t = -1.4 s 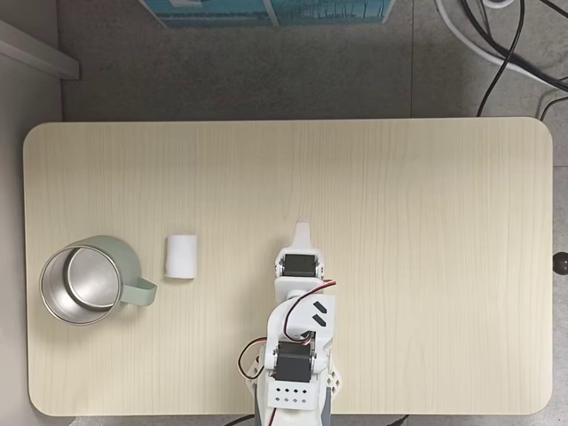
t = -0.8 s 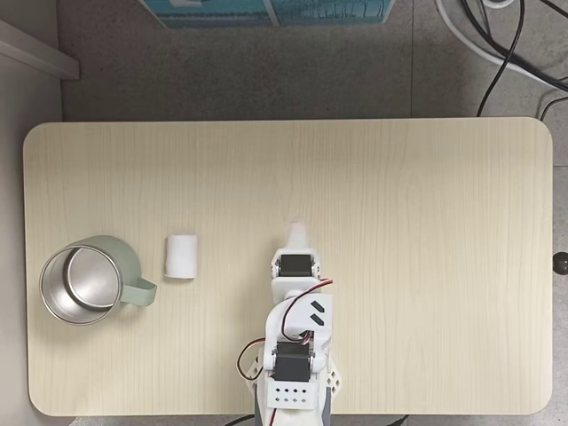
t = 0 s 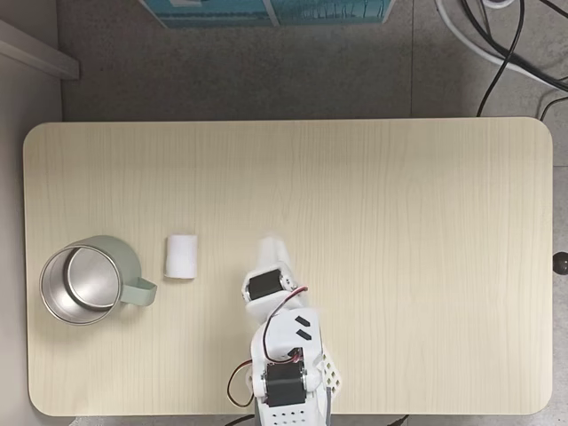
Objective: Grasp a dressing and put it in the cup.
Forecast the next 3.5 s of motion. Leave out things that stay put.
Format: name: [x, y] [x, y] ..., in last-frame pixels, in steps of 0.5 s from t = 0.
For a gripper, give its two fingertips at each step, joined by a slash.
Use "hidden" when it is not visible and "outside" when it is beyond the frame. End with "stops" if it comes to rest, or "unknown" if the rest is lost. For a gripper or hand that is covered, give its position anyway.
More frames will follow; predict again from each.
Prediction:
white robot gripper: [280, 238]/[265, 237] [250, 248]/[228, 248] [220, 258]/[191, 258] [200, 264]/[169, 266] [196, 265]/[169, 269] [182, 280]/[160, 287] [130, 284]/[110, 294] [99, 287]/[81, 299]

